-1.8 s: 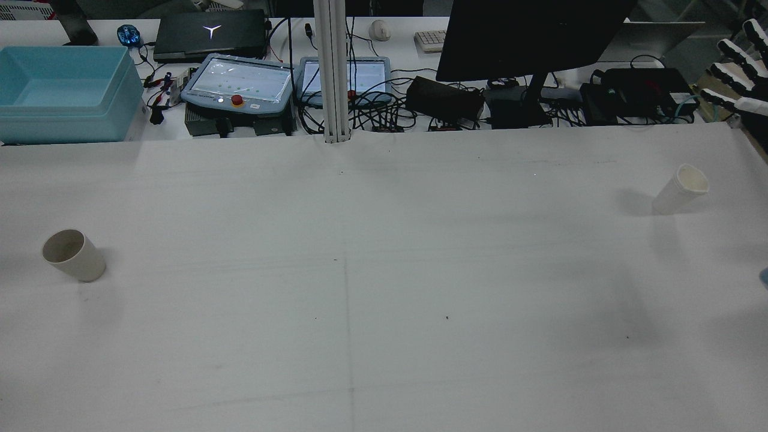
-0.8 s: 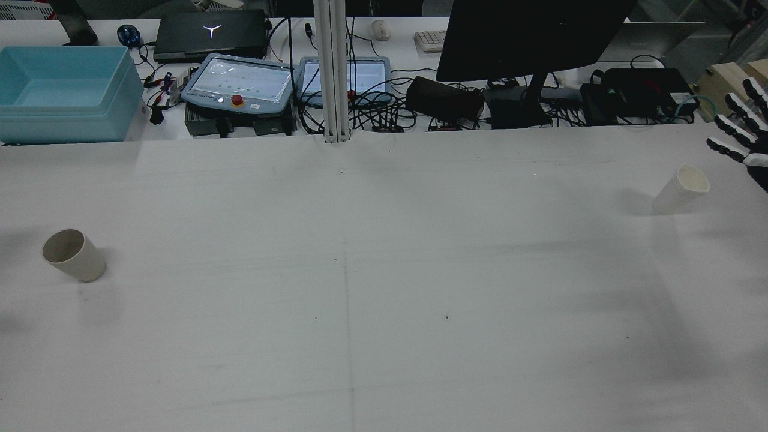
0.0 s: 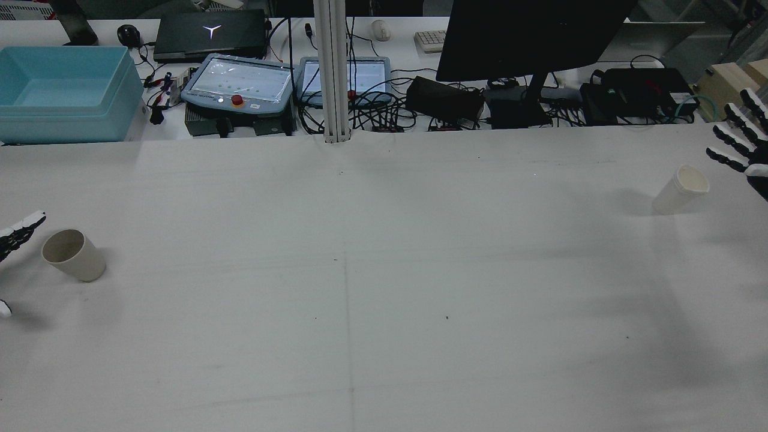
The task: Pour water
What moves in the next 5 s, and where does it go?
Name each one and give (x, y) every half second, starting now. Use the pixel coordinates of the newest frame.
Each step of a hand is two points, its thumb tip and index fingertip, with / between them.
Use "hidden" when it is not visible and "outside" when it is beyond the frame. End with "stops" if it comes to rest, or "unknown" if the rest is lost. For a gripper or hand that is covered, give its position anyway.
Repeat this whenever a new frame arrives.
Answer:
white paper cup: (74, 256) (74, 256) (74, 256) (75, 255) (75, 254) (76, 253) (73, 249) (69, 243) (68, 240) stops
long reacher claw tool: hidden hidden hidden hidden hidden hidden hidden (394, 26) (390, 49) (385, 86) (384, 94)
left robot hand: (11, 314)/(46, 215) (42, 305)/(71, 212) (61, 295)/(87, 205) (68, 295)/(90, 214) (74, 296)/(93, 224) (80, 296)/(96, 235) (91, 281)/(94, 231) (95, 265)/(92, 228) (96, 258)/(94, 226) stops
right robot hand: (746, 172)/(743, 90) (748, 171)/(745, 89) (750, 169)/(746, 89) (753, 171)/(749, 92) (756, 172)/(752, 95) (759, 174)/(755, 98) outside (767, 222)/(763, 185) (766, 224)/(759, 181) (763, 227)/(753, 175) (731, 213)/(732, 162)

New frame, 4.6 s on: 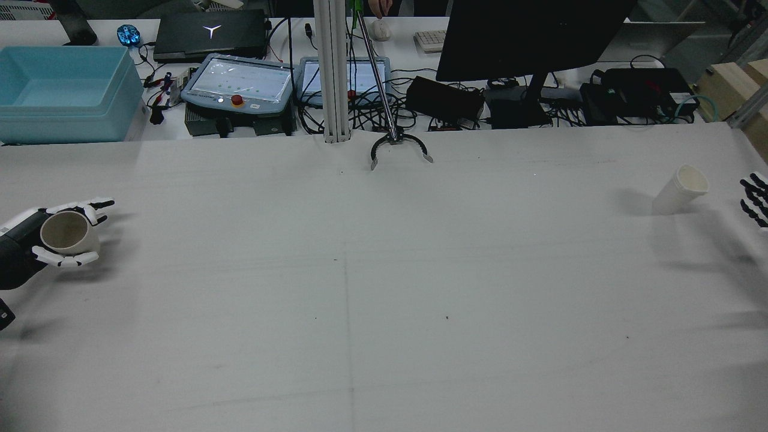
white paper cup: (70, 236) (68, 235) (66, 235) (57, 240) (47, 246) (46, 246) (89, 225) (243, 217) (345, 212) (373, 200) (354, 190)
stacked white paper cup: (682, 190) (682, 190) (680, 190) (677, 187) (675, 184) (691, 176) (731, 115) (739, 35) (651, 3) (473, 55) (413, 117)
left robot hand: (97, 256)/(96, 223) (96, 255)/(94, 223) (96, 254)/(92, 223) (86, 259)/(84, 226) (76, 264)/(73, 231) (75, 264)/(72, 231) (117, 245)/(116, 210) (265, 242)/(268, 202) (363, 237)/(369, 198) (380, 229)/(397, 186) (374, 215)/(380, 175)
right robot hand: (762, 228)/(751, 174) (722, 209)/(727, 159) (696, 195)/(706, 145) (673, 193)/(682, 142) (668, 191)/(669, 147) (679, 181)/(678, 137) (714, 118)/(713, 67) (725, 33)/(731, 15) outside (444, 70)/(416, 33) (385, 136)/(355, 97)
human hand: (389, 10)/(383, 18) (396, 26)/(389, 29) (402, 29)/(393, 35) (402, 29)/(394, 35) (401, 29)/(393, 35) (401, 29)/(389, 34) stops

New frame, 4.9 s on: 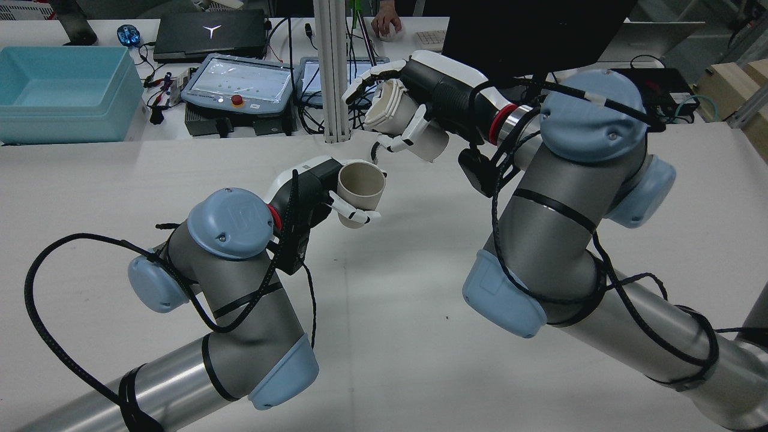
white paper cup: (360, 192) (302, 177) (243, 162) (163, 192) (120, 215) (111, 229) (108, 235) (101, 245) stops
stacked white paper cup: (406, 121) (479, 84) (552, 46) (687, 35) (730, 93) (731, 137) (716, 160) (685, 185) (669, 200) stops
left robot hand: (379, 216)/(385, 176) (324, 202)/(328, 163) (268, 188)/(272, 150) (189, 215)/(192, 175) (145, 239)/(149, 199) (135, 253)/(140, 216) (132, 258)/(136, 222) (125, 267)/(128, 232) (120, 274)/(122, 240) (116, 274)/(123, 241) (116, 266)/(132, 235)
right robot hand: (378, 140)/(347, 102) (450, 98)/(433, 57) (522, 56)/(518, 12) (661, 36)/(658, 5) (712, 103)/(707, 37) (711, 147)/(712, 91) (699, 168)/(701, 112) (719, 182)/(726, 114) (739, 183)/(750, 108) (757, 168)/(765, 94) (766, 158)/(767, 88)

